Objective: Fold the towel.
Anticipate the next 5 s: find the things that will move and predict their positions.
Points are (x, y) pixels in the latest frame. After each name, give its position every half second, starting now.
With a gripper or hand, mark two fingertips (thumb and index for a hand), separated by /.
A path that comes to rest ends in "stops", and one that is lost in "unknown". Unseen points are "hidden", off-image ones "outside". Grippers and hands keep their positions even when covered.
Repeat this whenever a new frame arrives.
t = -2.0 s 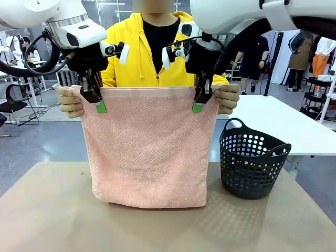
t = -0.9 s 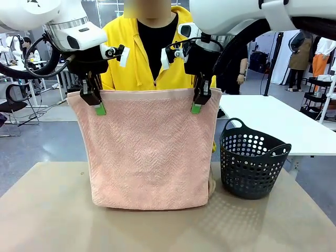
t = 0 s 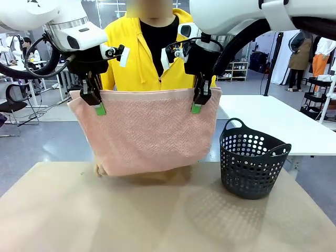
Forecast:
pink towel: (146, 130) (147, 127) (146, 126) (146, 117) (146, 106) (146, 116) (144, 124) (145, 124) (145, 124) (146, 123) (147, 118)
hand on the left: (107, 166)/(102, 174) (107, 146)/(106, 156) (99, 119)/(99, 130) (93, 88)/(93, 98) (91, 71)/(90, 80) (80, 84)/(80, 92) (73, 92)/(62, 107) (73, 91)/(73, 99) (73, 91)/(73, 97) (76, 88)/(74, 95) (77, 86)/(75, 94)
hand on the right: (194, 150)/(192, 160) (200, 139)/(198, 151) (204, 116)/(202, 127) (206, 89)/(205, 99) (207, 74)/(207, 82) (214, 83)/(215, 90) (217, 92)/(229, 102) (215, 89)/(213, 95) (214, 88)/(212, 92) stops
robot's left gripper: (103, 114)/(103, 113) (103, 114)/(103, 113) (103, 114)/(103, 113) (103, 114)/(103, 113) (103, 114)/(103, 113) (103, 114)/(103, 113) (103, 114)/(103, 113) (103, 114)/(103, 113) (103, 114)/(103, 113) (100, 117)/(104, 105) (98, 102)/(98, 90)
robot's right gripper: (194, 112)/(194, 113) (194, 112)/(194, 113) (194, 112)/(194, 113) (194, 112)/(194, 113) (194, 112)/(194, 113) (194, 112)/(194, 113) (194, 112)/(194, 113) (194, 112)/(194, 113) (194, 112)/(194, 113) (193, 105)/(195, 116) (200, 88)/(200, 103)

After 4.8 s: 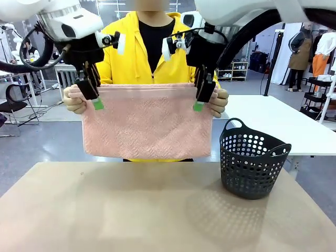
pink towel: (146, 121) (148, 115) (149, 123) (146, 135) (144, 179) (144, 188) (151, 186) (169, 185) (171, 186) (171, 186) (166, 193)
hand on the left: (77, 87)/(74, 94) (78, 86)/(77, 93) (81, 97)/(78, 103) (88, 115)/(89, 124) (103, 172)/(89, 181) (113, 173)/(98, 178) (135, 160)/(127, 164) (182, 167)/(181, 173) (181, 169)/(184, 178) (154, 152)/(152, 157) (128, 154)/(125, 159)
hand on the right: (215, 88)/(212, 93) (216, 85)/(213, 90) (215, 92)/(210, 97) (202, 114)/(198, 121) (189, 171)/(198, 181) (186, 178)/(195, 184) (186, 174)/(192, 176) (188, 172)/(194, 176) (192, 168)/(195, 177) (184, 166)/(194, 177) (182, 180)/(193, 186)
robot's left gripper: (99, 110)/(102, 97) (79, 83)/(70, 71) (9, 58)/outside outside outside stops
robot's right gripper: (196, 94)/(197, 112) (228, 69)/(220, 84) (295, 62)/(279, 69) (334, 66)/(314, 71) stops

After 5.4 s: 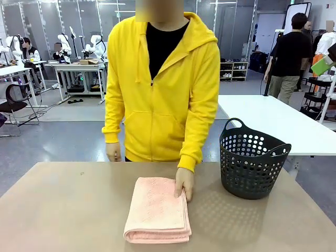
black perforated basket: (253, 162) (253, 162) (253, 162) (253, 162) (248, 151) (247, 118) (253, 99) (250, 99) (262, 101) (272, 102) (272, 102)
hand on the left: (119, 159)/(116, 164) (104, 162)/(101, 168) (110, 165)/(106, 171) (116, 168)/(112, 175) (130, 167)/(125, 174) (155, 161)/(151, 166) (203, 147)/(196, 152) (212, 142)/(206, 146) (210, 143)/(204, 147) (210, 144)/(205, 148) (219, 145)/(214, 149)
hand on the right: (176, 196)/(188, 201) (185, 186)/(185, 194) (202, 162)/(206, 168) (218, 138)/(227, 142) (227, 118)/(237, 120) (230, 99)/(237, 100) (235, 86)/(234, 93) (236, 83)/(236, 91) (242, 90)/(244, 98) (247, 96)/(250, 103) outside
robot's left gripper: outside outside (5, 109)/outside (49, 144)/(30, 154) (87, 168)/(70, 182) (110, 180)/(95, 196) (126, 186)/(113, 203) (133, 190)/(121, 206) (140, 190)/(129, 207) (143, 193)/(132, 210) (145, 198)/(140, 207)

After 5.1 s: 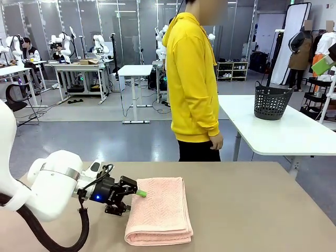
pink towel: (159, 212) (160, 211) (158, 210) (134, 206) (84, 200) (47, 201) (27, 203) (25, 206) stops
hand on the left: (221, 145)/(215, 150) (220, 148)/(214, 153) (222, 155)/(215, 160) (230, 156)/(223, 161) (223, 147)/(217, 151) (218, 139)/(212, 144) (217, 136)/(212, 141) (220, 139)/(215, 145) (224, 142)/(218, 147) stops
robot's left gripper: (145, 202)/(143, 205) (146, 200)/(143, 205) (144, 199)/(142, 202) (121, 190)/(119, 192) (72, 181)/(70, 184) (30, 188)/(29, 190) (10, 191)/(6, 195) (7, 186)/outside (0, 183)/outside (4, 182)/outside (3, 180)/outside

